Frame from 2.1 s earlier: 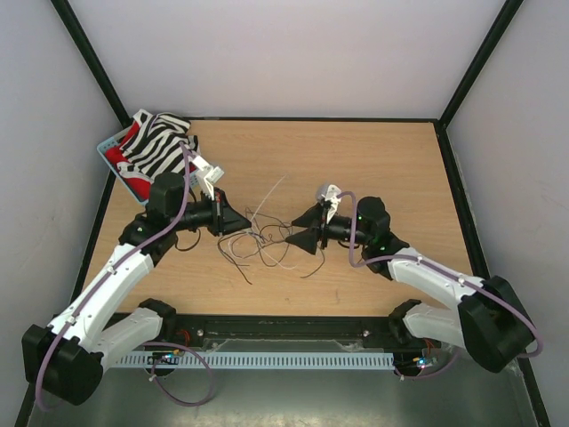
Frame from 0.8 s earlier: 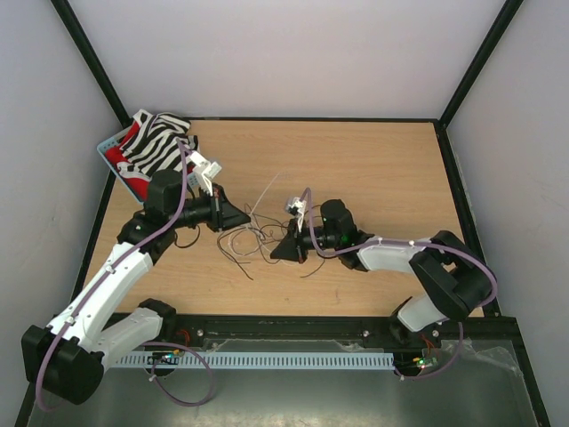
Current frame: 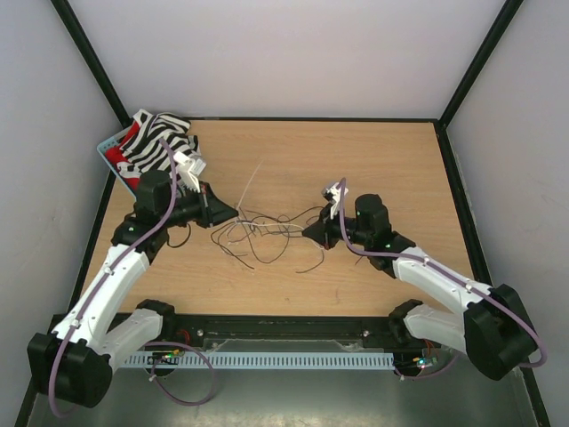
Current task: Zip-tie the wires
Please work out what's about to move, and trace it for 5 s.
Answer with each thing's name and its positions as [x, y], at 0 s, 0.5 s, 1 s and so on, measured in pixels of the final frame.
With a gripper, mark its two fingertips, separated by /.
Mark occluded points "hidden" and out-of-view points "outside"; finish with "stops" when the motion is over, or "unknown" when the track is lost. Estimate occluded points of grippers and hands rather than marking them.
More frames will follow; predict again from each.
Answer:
bundle of thin wires: [274, 234] [276, 233] [277, 232] [277, 233] [277, 236] [282, 238] [283, 238] [283, 238] [285, 238] [290, 239] [290, 239]
white zip tie: [245, 190] [243, 189] [241, 190] [240, 191] [242, 192] [254, 198] [257, 198] [258, 193] [249, 190] stops
robot's left gripper: [236, 211]/[237, 211] [233, 210]/[234, 211] [231, 210]/[232, 210] [231, 211]/[232, 211] [233, 212]/[234, 212] [243, 218]/[244, 219] [246, 219]/[247, 220] stops
robot's right gripper: [303, 231]/[303, 231] [317, 223]/[317, 223] [324, 224]/[324, 224] [316, 231]/[325, 224] [303, 209]/[313, 202] [269, 195]/[281, 195] [251, 196]/[259, 197] [252, 198]/[252, 198] [245, 183]/[245, 183] [247, 180]/[247, 180] [245, 187]/[245, 187]

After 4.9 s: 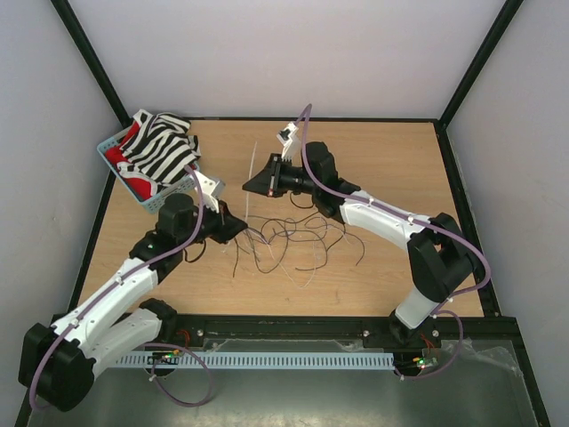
bundle of thin wires: [290, 239] [292, 238] [292, 238] [292, 238] [292, 238] [292, 238] [286, 238] [284, 239] [281, 236] [272, 226] [259, 210]
white zip tie: [249, 189] [249, 189] [250, 189] [250, 189] [250, 191] [252, 193] [238, 184] [236, 187] [230, 181] [214, 181] [195, 186]
robot's left gripper: [246, 223]/[247, 224] [241, 217]/[250, 222] [247, 218]/[252, 220] [250, 221]/[252, 222] [252, 225]/[254, 225] [251, 225]/[253, 226] [236, 217]/[238, 217] [234, 218]/[236, 219] [232, 217]/[234, 218] [220, 219]/[222, 219] [208, 225]/[210, 225]
robot's right gripper: [245, 186]/[245, 186] [244, 190]/[244, 190] [245, 191]/[245, 191] [245, 190]/[245, 190] [247, 192]/[247, 192] [247, 193]/[248, 192] [274, 204]/[284, 189] [248, 245]/[256, 213] [232, 236]/[247, 209] [238, 206]/[262, 188] [273, 177]/[300, 169]

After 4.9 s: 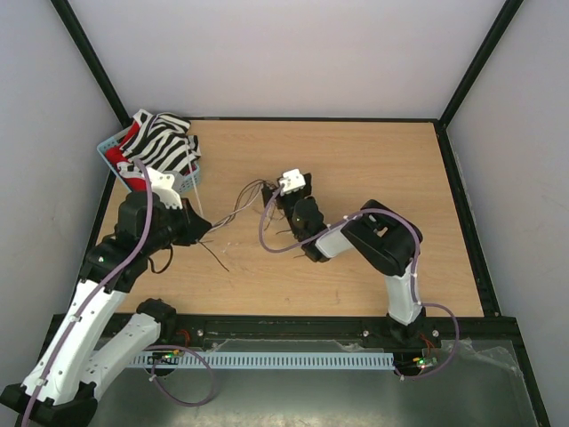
bundle of thin wires: [257, 211] [265, 210] [263, 221] stops
white zip tie: [195, 186] [199, 188] [211, 198] [209, 209] [213, 215] [217, 221] stops
robot's left gripper: [209, 224]/[211, 224] [211, 225]/[212, 225] [213, 227]/[215, 227] [210, 236]/[212, 236] [216, 244]/[218, 244] [206, 235]/[224, 235] [184, 218]/[211, 212] [172, 223]/[196, 214] [174, 231]/[199, 225] [176, 239]/[201, 236] [181, 249]/[205, 243]
robot's right gripper: [266, 180]/[293, 172] [298, 175]/[325, 167] [289, 211]/[310, 194] [297, 231]/[317, 213] [301, 219]/[323, 202] [317, 204]/[342, 191] [346, 194]/[373, 190] [372, 218]/[400, 220] [375, 209]/[403, 212] [370, 210]/[398, 211] [363, 201]/[391, 199]

